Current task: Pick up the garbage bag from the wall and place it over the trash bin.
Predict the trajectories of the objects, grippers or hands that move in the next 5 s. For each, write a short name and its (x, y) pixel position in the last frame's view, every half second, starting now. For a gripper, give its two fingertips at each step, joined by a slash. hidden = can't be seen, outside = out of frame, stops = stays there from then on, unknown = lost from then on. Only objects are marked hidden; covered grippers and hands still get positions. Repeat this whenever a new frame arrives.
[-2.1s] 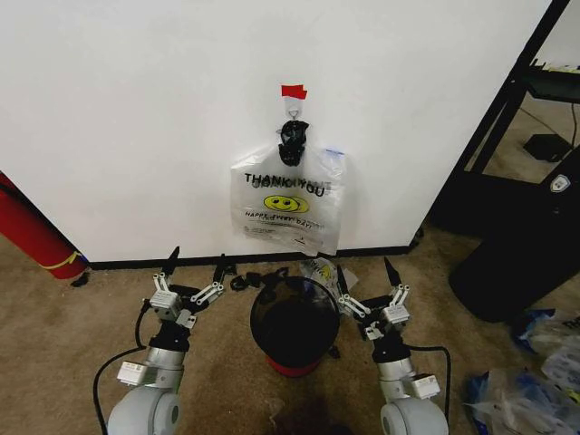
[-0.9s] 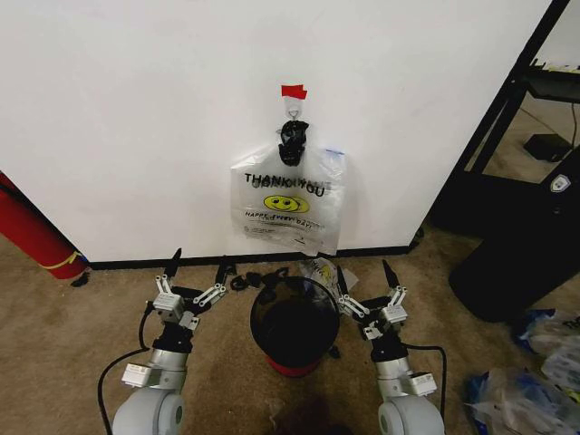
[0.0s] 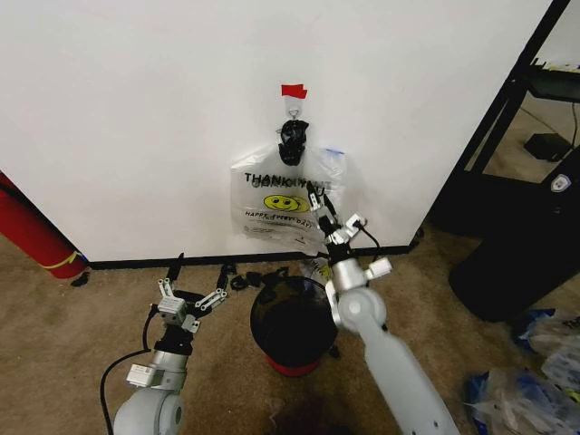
clear plastic bag with blue handles: (287, 198) (287, 198) (287, 198) (287, 198) (288, 197) (289, 196) (293, 196) (301, 204) (310, 223) (318, 227) (316, 222)
robot's right gripper: (324, 196)/(311, 187) (295, 167)/(285, 158) (295, 164)/(284, 155) (294, 155)/(287, 150) (299, 152)/(299, 152) (297, 168)/(297, 168) (302, 203)/(302, 203) (314, 254)/(314, 254) (325, 299)/(325, 299) (330, 321)/(329, 322) (334, 314)/(334, 314)

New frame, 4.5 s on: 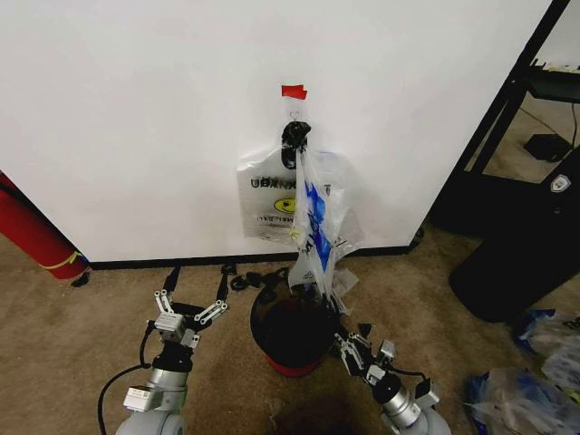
clear plastic bag with blue handles: (318, 227) (316, 222) (314, 217) (309, 214) (301, 211) (299, 210) (298, 211) (298, 212) (299, 214) (300, 216) (301, 219)
robot's right gripper: (330, 321)/(329, 322) (334, 314)/(334, 314) (330, 250)/(330, 250) (346, 291)/(338, 307) (325, 253)/(301, 280) (296, 233)/(269, 258) (282, 230)/(261, 247) (285, 230)/(277, 236) (281, 227)/(272, 236) (282, 226)/(272, 235) (284, 229)/(284, 230)

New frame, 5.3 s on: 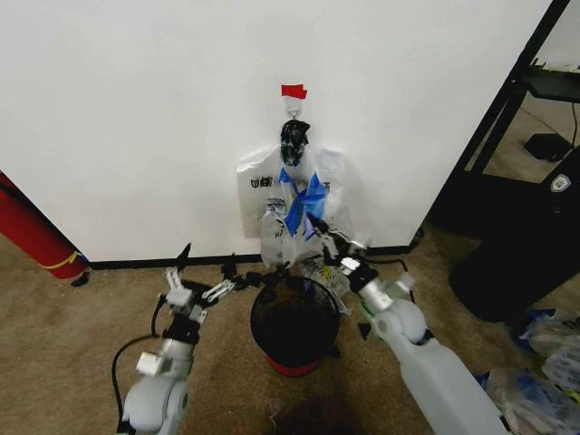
clear plastic bag with blue handles: (301, 220) (310, 217) (315, 215) (315, 217) (315, 217) (314, 216) (306, 221) (299, 244) (293, 279) (301, 281) (304, 281)
robot's left gripper: (195, 243)/(235, 253) (267, 207)/(301, 236) (291, 215)/(318, 244) (299, 204)/(322, 233) (306, 212)/(319, 229) (294, 209)/(295, 210) (269, 202)/(269, 202) (234, 229)/(234, 229) (231, 243)/(231, 243) (239, 254)/(240, 254) (246, 272)/(246, 272)
robot's right gripper: (312, 217)/(312, 217) (340, 225)/(340, 225) (356, 219)/(356, 219) (351, 225)/(351, 225) (350, 225)/(350, 226) (356, 226)/(356, 226) (367, 241)/(367, 241) (364, 275)/(364, 275) (361, 290)/(361, 290) (376, 290)/(376, 291) (369, 298)/(369, 299)

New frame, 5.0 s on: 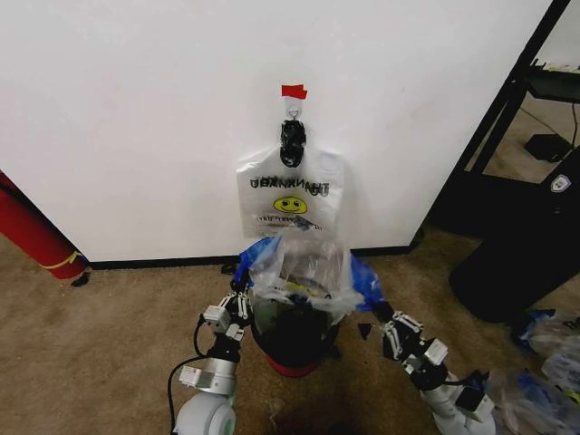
clear plastic bag with blue handles: (304, 281) (295, 295) (291, 312) (291, 319) (292, 326) (292, 333) (293, 336) (288, 341) (286, 343) (290, 340) (292, 343)
robot's left gripper: (246, 272)/(246, 272) (245, 300)/(245, 300) (232, 322)/(232, 322) (230, 341)/(230, 341) (231, 338)/(232, 338) (237, 343)/(237, 343) (237, 342)/(244, 348) (225, 335)/(240, 366) (221, 325)/(241, 362) (222, 322)/(245, 352) (233, 339)/(246, 383)
robot's right gripper: (369, 298)/(369, 299) (354, 328)/(354, 328) (351, 356)/(351, 357) (348, 374)/(348, 374) (354, 354)/(353, 354) (359, 337)/(359, 337) (358, 332)/(354, 334) (387, 332)/(372, 352) (389, 324)/(368, 358) (386, 324)/(365, 358) (383, 324)/(362, 359)

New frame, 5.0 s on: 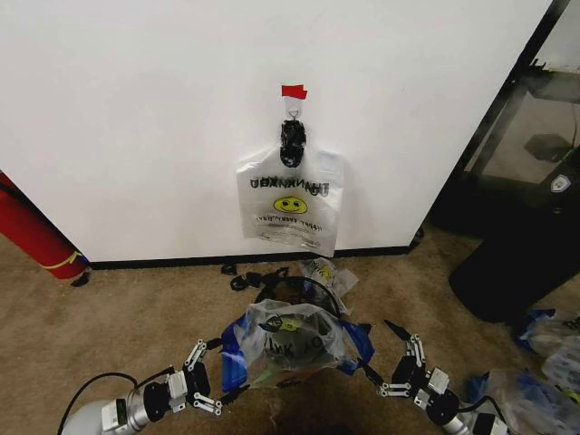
clear plastic bag with blue handles: (292, 343) (292, 339) (295, 338) (300, 350) (298, 351) (295, 337) (294, 332) (292, 328) (294, 327) (297, 331) (298, 334)
robot's left gripper: (233, 339)/(246, 383) (243, 331)/(259, 369) (238, 336)/(254, 374) (244, 356)/(253, 398) (246, 343)/(257, 385) (240, 330)/(255, 371) (239, 336)/(252, 380) (230, 331)/(247, 376) (206, 305)/(228, 340) (189, 250)/(219, 274) (220, 242)/(245, 267)
robot's right gripper: (383, 324)/(362, 359) (365, 320)/(342, 355) (330, 317)/(306, 356) (326, 325)/(302, 365) (319, 325)/(296, 363) (319, 292)/(293, 322) (306, 275)/(282, 302) (305, 274)/(281, 299) (308, 269)/(282, 296) (357, 248)/(323, 278) (409, 217)/(366, 231)

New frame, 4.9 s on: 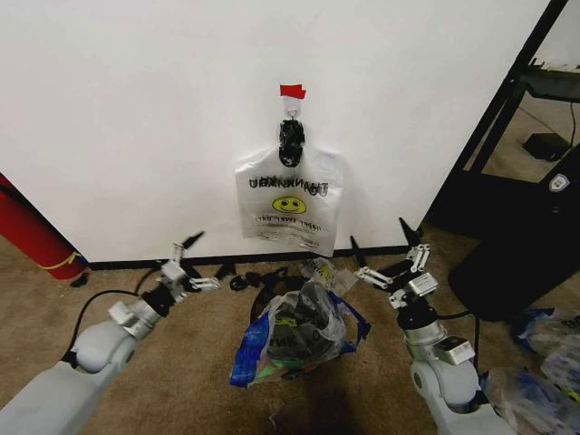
clear plastic bag with blue handles: (298, 334) (298, 334) (298, 334) (298, 334) (313, 328) (313, 331) (296, 313) (292, 309) stops
black and red trash bin: (295, 325) (295, 325) (295, 325) (295, 325) (304, 322) (293, 323) (277, 317) stops
robot's left gripper: (208, 236)/(235, 261) (267, 249)/(283, 276) (293, 266)/(306, 293) (292, 278)/(300, 294) (283, 283)/(285, 284) (273, 287)/(274, 287) (243, 289)/(243, 289) (238, 308)/(238, 308) (245, 301)/(251, 299) (201, 267)/(226, 262) (212, 259)/(249, 261)
robot's right gripper: (398, 220)/(357, 238) (468, 212)/(420, 216) (468, 224)/(422, 226) (464, 228)/(418, 231) (455, 230)/(409, 235) (450, 232)/(403, 237) (439, 237)/(395, 242) (434, 252)/(398, 251) (408, 260)/(374, 260) (388, 269)/(356, 270) (335, 272)/(310, 272)

